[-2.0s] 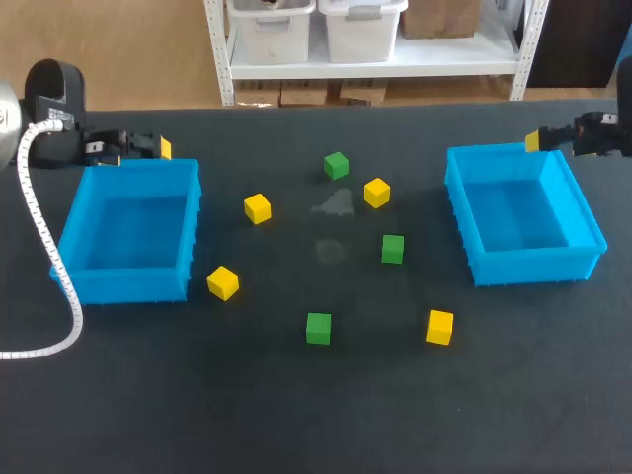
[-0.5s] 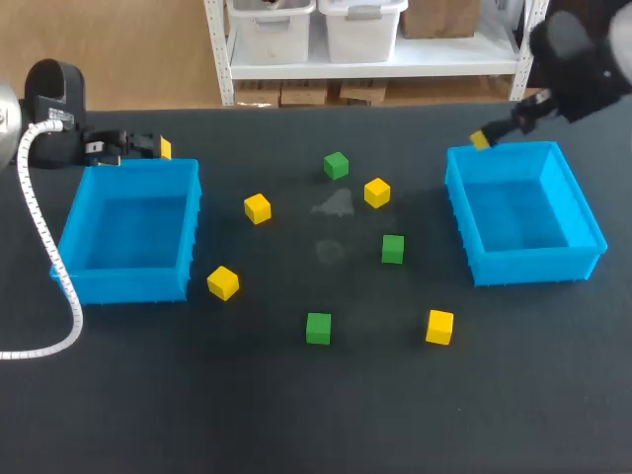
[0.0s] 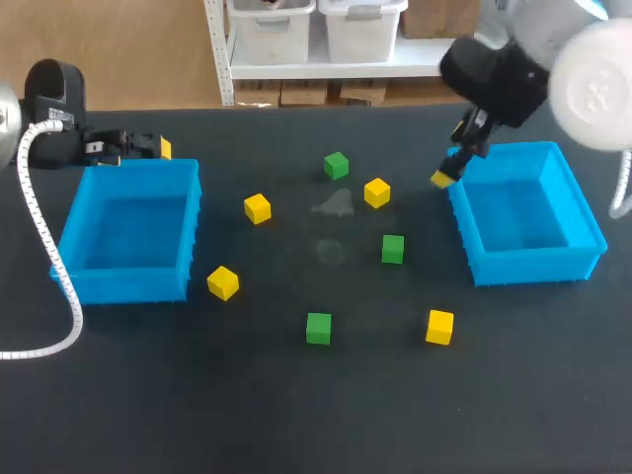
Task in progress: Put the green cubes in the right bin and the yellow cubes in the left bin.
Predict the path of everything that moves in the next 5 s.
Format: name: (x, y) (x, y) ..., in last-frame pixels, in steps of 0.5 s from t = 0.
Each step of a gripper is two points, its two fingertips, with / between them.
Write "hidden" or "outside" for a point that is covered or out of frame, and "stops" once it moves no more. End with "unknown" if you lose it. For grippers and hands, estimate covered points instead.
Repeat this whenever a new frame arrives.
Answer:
green cube: (393, 249) (393, 249) (393, 249) (395, 244) (406, 220) (417, 196) (474, 163) (512, 179) (498, 196) (494, 199) hidden
robot's right gripper: (440, 179)/(458, 141) (411, 230)/(414, 190) (389, 252)/(398, 214) (391, 267)/(400, 228) (392, 257)/(398, 236) (405, 216)/(412, 201) (462, 164)/(475, 151) (508, 187)/(524, 178) (485, 187)/(522, 157) (434, 198)/(457, 153) (401, 234)/(407, 184)

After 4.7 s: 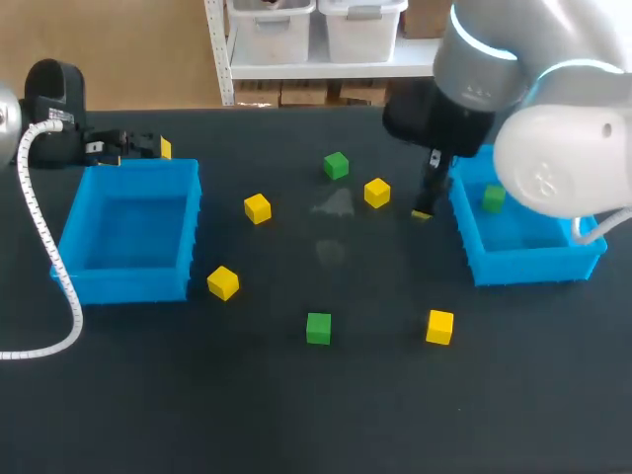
green cube: (318, 329) (318, 329) (318, 329) (318, 329) (318, 329) (318, 329) (319, 325) (323, 304) (328, 282) hidden (493, 167)
robot's right gripper: (421, 212)/(434, 163) (389, 247)/(395, 196) (368, 281)/(377, 228) (344, 315)/(353, 262) (328, 333)/(338, 279) (325, 346)/(335, 290) (317, 352)/(327, 298) (324, 340)/(327, 321) (332, 293)/(338, 275) (387, 214)/(398, 197) (486, 175)/(502, 163)

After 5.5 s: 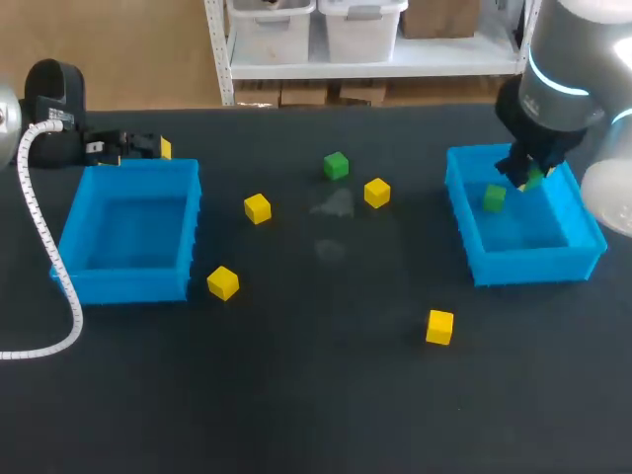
green cube: (531, 177) (535, 212) (535, 212) (535, 212) (535, 212) hidden hidden hidden (535, 212) stops
green cube: (336, 166) (336, 166) (336, 166) (336, 166) (336, 166) (336, 166) (337, 166) (351, 159) (389, 135) (445, 118) (498, 134)
robot's right gripper: (523, 183)/(542, 172) (472, 150)/(515, 115) (405, 159)/(439, 122) (357, 160)/(390, 128) (328, 165)/(363, 137) (324, 178)/(359, 152) (324, 179)/(349, 160) (343, 168)/(355, 158) (381, 134)/(395, 125) (437, 116)/(453, 107) (495, 142)/(512, 134)

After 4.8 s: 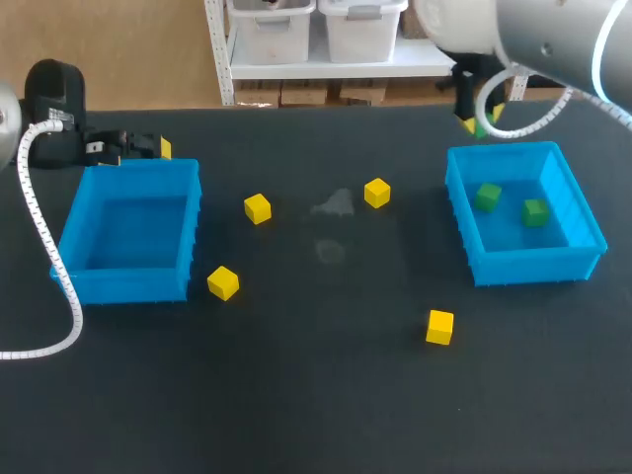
green cube: (482, 124) (522, 148) (530, 168) (509, 196) stops
robot's left gripper: (117, 159)/(165, 154) (117, 159)/(165, 154) (117, 159)/(165, 154) (117, 159)/(165, 154) (117, 159)/(165, 154) (117, 159)/(165, 154) (119, 162)/(167, 158) (151, 135)/(197, 147) (220, 122)/(260, 154) (244, 147)/(276, 183) (240, 177)/(270, 214)
robot's right gripper: (472, 128)/(489, 120) (513, 152)/(530, 144) (521, 173)/(540, 165) (512, 175)/(544, 163) (503, 177)/(556, 158) stops

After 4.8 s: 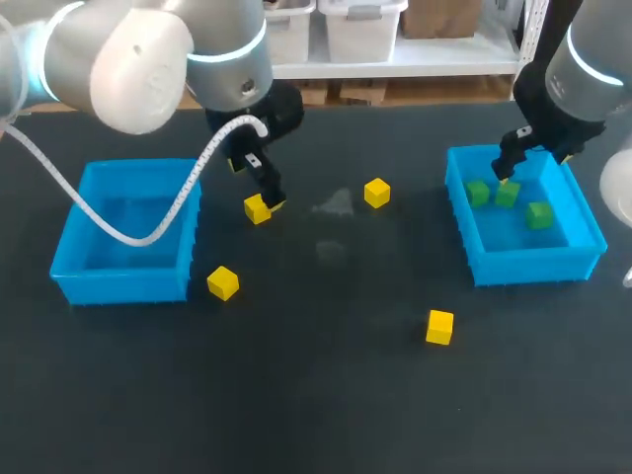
yellow cube: (258, 208) (258, 208) (258, 208) (258, 208) (222, 195) (187, 182) (158, 177) (152, 211) (149, 224) stops
robot's left gripper: (240, 170)/(270, 207) (241, 191)/(269, 227) (243, 191)/(271, 225) (252, 200)/(269, 223) (246, 188)/(256, 200) (206, 154)/(220, 163) (140, 172)/(156, 180) (122, 188)/(156, 205) (165, 150)/(205, 181) (234, 130)/(268, 167) (294, 130)/(325, 167)

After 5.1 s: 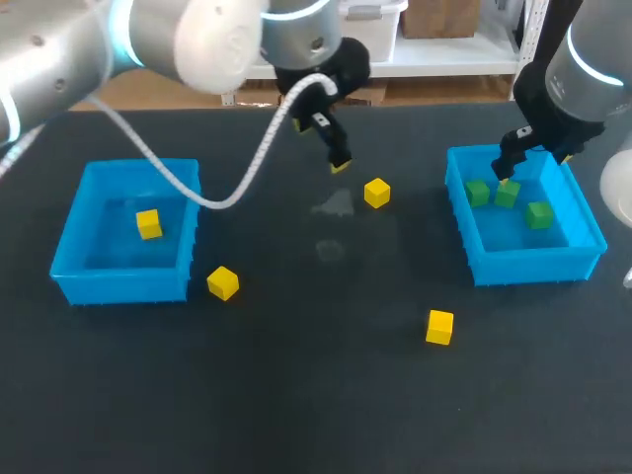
yellow cube: (377, 193) (377, 193) (377, 193) (377, 193) (372, 191) (347, 158) (277, 167) (197, 188) (136, 225) (137, 259) (137, 259)
robot's left gripper: (305, 131)/(335, 168) (339, 148)/(371, 183) (350, 168)/(383, 201) (360, 174)/(392, 204) (365, 193)/(377, 203) (340, 156)/(354, 166) (257, 138)/(274, 147) (158, 165)/(178, 172) (116, 210)/(144, 218) (132, 183)/(190, 202) (194, 185)/(239, 216)

